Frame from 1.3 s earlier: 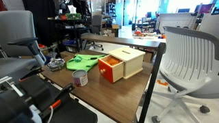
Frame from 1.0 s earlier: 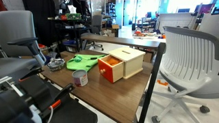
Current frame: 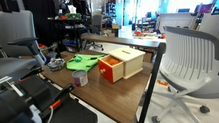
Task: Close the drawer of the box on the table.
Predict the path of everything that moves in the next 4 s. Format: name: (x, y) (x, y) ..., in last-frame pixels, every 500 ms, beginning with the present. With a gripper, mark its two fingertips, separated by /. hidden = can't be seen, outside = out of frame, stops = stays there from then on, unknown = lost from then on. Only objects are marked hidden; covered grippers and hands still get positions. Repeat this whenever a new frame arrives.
wooden drawer with red front: (111, 68) (111, 68) (111, 68) (112, 68) (115, 66) (117, 65) (120, 64) (122, 64) (122, 64)
gripper: (13, 10)/(7, 11) (59, 43)/(50, 39) (81, 63)/(73, 57) (98, 71)/(90, 64) (106, 74)/(98, 67) (111, 72)/(104, 66) (117, 69)/(110, 63) (115, 69)/(108, 63) unknown

